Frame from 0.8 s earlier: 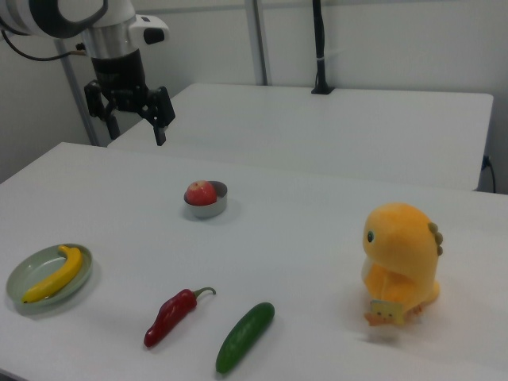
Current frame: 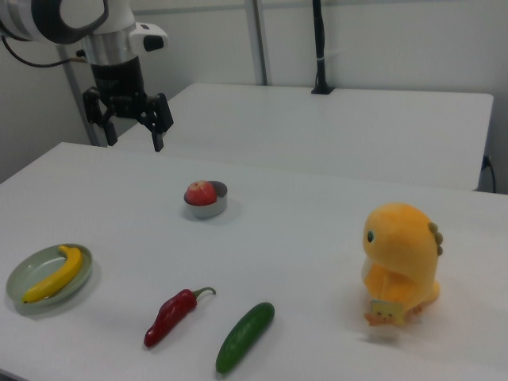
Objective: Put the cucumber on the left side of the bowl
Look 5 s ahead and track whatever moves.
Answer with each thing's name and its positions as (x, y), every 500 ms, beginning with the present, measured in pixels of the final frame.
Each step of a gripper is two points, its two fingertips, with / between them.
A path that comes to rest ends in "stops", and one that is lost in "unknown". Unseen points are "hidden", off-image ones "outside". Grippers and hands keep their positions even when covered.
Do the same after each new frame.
green cucumber: (245, 337) (245, 337) (245, 337) (245, 337) (245, 337) (245, 338) (244, 338) (242, 339) (231, 300) (215, 242) (198, 188)
gripper: (159, 149)/(117, 144) (160, 167)/(115, 166) (164, 209)/(119, 208) (206, 282)/(161, 271) (250, 317)/(206, 303) (265, 321)/(222, 309) (270, 335)/(228, 323) (265, 339)/(237, 331) (262, 332)/(241, 325) (247, 248)/(227, 243) (213, 186)/(193, 184)

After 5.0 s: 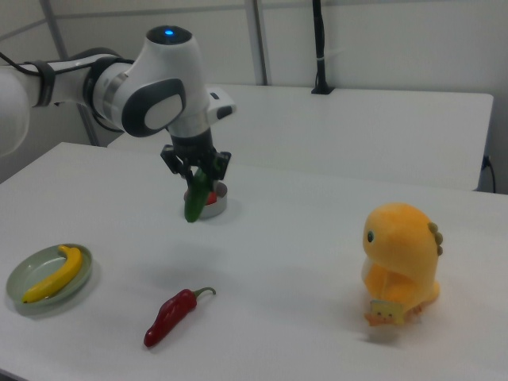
green cucumber: (199, 189) (185, 170) (176, 168) (170, 174) (174, 179) (178, 184) (175, 196) (168, 208) stops
gripper: (214, 189)/(194, 186) (197, 169)/(180, 167) (178, 156)/(163, 154) (179, 173)/(164, 172) (182, 180)/(166, 180) (190, 181)/(174, 181) (196, 172)/(169, 172) (194, 151)/(164, 152) (178, 127)/(143, 127) (145, 147)/(106, 141) (134, 166)/(100, 155)

